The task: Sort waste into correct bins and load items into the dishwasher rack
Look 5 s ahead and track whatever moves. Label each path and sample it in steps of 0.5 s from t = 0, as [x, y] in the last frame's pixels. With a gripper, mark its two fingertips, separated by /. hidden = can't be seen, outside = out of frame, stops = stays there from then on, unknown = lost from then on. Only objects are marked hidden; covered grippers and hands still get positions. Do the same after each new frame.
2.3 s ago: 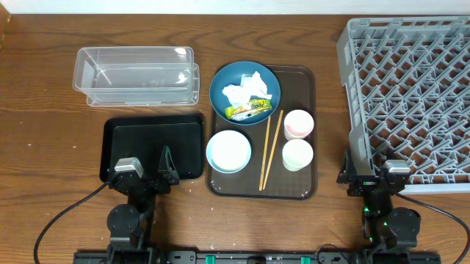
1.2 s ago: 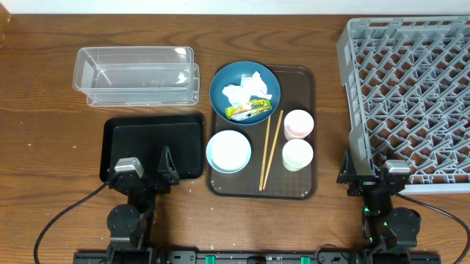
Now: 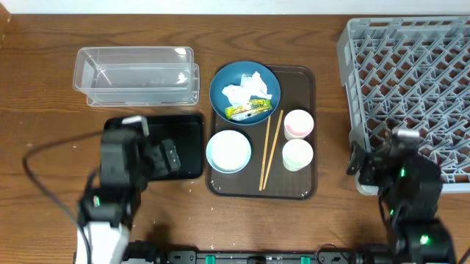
crumpled white napkin: [246, 88] [246, 88] [246, 88] [248, 88] [239, 71] [203, 58] [170, 82] [165, 81] stops
yellow-green snack wrapper: [248, 110] [248, 110] [248, 110] [247, 111] [245, 111] [245, 110] [245, 110] [244, 110] [244, 104] [212, 61] [167, 53]
robot's left gripper: [137, 150]/[173, 144] [148, 107]/[183, 102] [205, 72]/[233, 81] [227, 90]/[245, 97] [232, 84]/[233, 84] [165, 53]/[165, 53] [177, 71]/[195, 73] [229, 102]/[245, 115] [231, 112]/[234, 114] [215, 82]/[216, 83] [143, 68]/[157, 69]

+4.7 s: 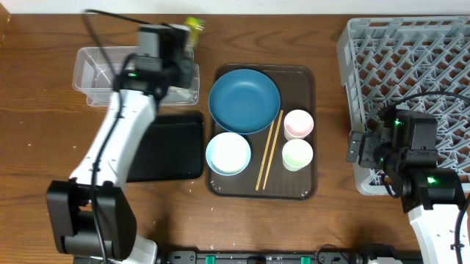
yellow-green snack wrapper: [191, 35] [151, 65] hidden [150, 73] stops
light blue bowl: [228, 154] [228, 154] [228, 154] [228, 154] [228, 154] [220, 152] [197, 143] [173, 131] [170, 130] [166, 131] [170, 132]
white rice: [229, 153] [229, 153] [229, 153] [229, 153] [229, 153] [220, 152] [195, 145] [165, 138] [162, 142] [164, 146] [164, 147]
robot's left gripper: [177, 63]/[178, 63] [144, 70]/[160, 70] [179, 116]/[197, 116] [223, 140]/[240, 145] [245, 156]/[256, 160] [246, 156]/[247, 156] [209, 138]/[210, 138] [177, 121]/[178, 121] [165, 116]/[165, 115] [155, 119]/[155, 119] [157, 119]/[157, 119]

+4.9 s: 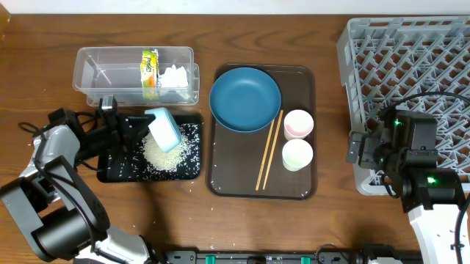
light blue bowl: [164, 130] [195, 139] [225, 152] [230, 161] stops
pale green cup: [297, 155] [297, 155] [297, 155] [297, 155] [296, 164] [289, 158] [278, 109] [289, 105] [294, 109] [295, 112] [401, 96]
robot's left gripper: [155, 118]/[155, 118] [202, 135]/[202, 135] [243, 153]/[244, 153] [251, 136]/[264, 141] [280, 153]/[292, 160] [282, 163]/[282, 163] [258, 99]/[259, 99] [275, 105]/[275, 105] [283, 112]/[283, 112] [266, 120]/[276, 119] [197, 113]/[214, 112]
robot's right gripper: [350, 140]/[391, 144] [350, 139]/[391, 144] [350, 139]/[391, 144] [350, 138]/[391, 143] [350, 138]/[391, 143] [350, 139]/[391, 143] [321, 132]/[354, 124] [298, 131]/[314, 102] [300, 126]/[307, 105] [302, 125]/[312, 111] [396, 100]/[419, 103]

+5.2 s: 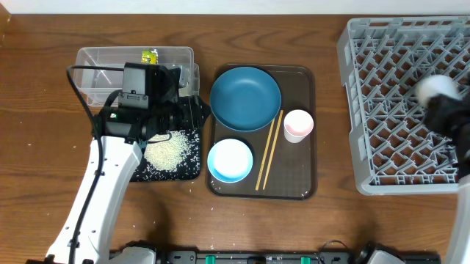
pale green cup: [436, 91] hidden hidden hidden hidden hidden [469, 148] hidden hidden hidden hidden
robot's left gripper: [191, 111]/[209, 110] [188, 112]/[206, 111] [188, 114]/[206, 113] [188, 115]/[206, 113] [188, 115]/[206, 113] [188, 115]/[207, 113] [190, 115]/[210, 114] [203, 110]/[223, 113] [260, 112]/[277, 118] [273, 119]/[290, 126] [281, 106]/[299, 113]
robot's right gripper: [440, 103]/[464, 112] outside outside outside outside outside outside [364, 91]/[388, 100] [366, 102]/[394, 112] stops

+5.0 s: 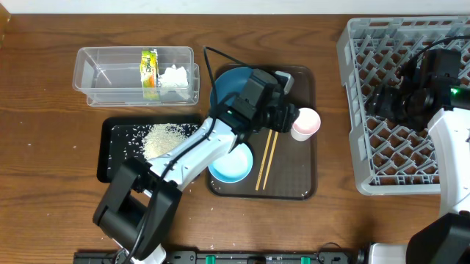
pink cup: [305, 124] [298, 129] [275, 111] [264, 93] [273, 100] [274, 96] [275, 93] [322, 97] [439, 108] [453, 133] [447, 145]
robot's left gripper: [282, 106]/[300, 113] [289, 123]/[295, 125] [258, 101]/[259, 101] [261, 99]/[262, 99] [269, 105]/[269, 104] [271, 98]/[271, 98] [269, 97]/[270, 96] [230, 124]/[237, 123] [174, 112]/[183, 110] [172, 112]/[181, 110] [170, 113]/[184, 111]
robot's right gripper: [366, 104]/[395, 113] [366, 106]/[394, 115] [349, 104]/[372, 107] [279, 114]/[289, 92] [270, 111]/[275, 94] [270, 113]/[279, 94] [272, 109]/[279, 94] [318, 108]/[336, 104] [435, 113]/[461, 122] [449, 138]/outside [427, 126]/[455, 144]

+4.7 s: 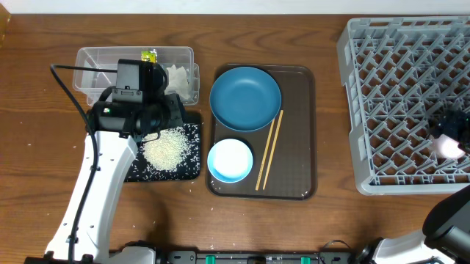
dark blue plate: [245, 100] [245, 100] [245, 100] [244, 97] hidden hidden hidden [451, 57] [442, 57] [427, 57] [424, 57]
robot's left gripper: [171, 112]/[183, 110] [168, 119]/[186, 116] [167, 123]/[186, 119] [167, 124]/[186, 120] [167, 124]/[186, 121] [167, 125]/[186, 121] [167, 125]/[186, 121] [167, 125]/[185, 121] [167, 124]/[185, 120] [165, 124]/[186, 120] [165, 128]/[186, 124]
robot's right gripper: [439, 136]/outside [402, 97]/[426, 112] [287, 75]/[307, 74] [276, 95]/[277, 95] [362, 22]/[362, 22] outside outside outside [442, 49]/[465, 44] [401, 43]/[437, 34] [258, 110]/[279, 102]

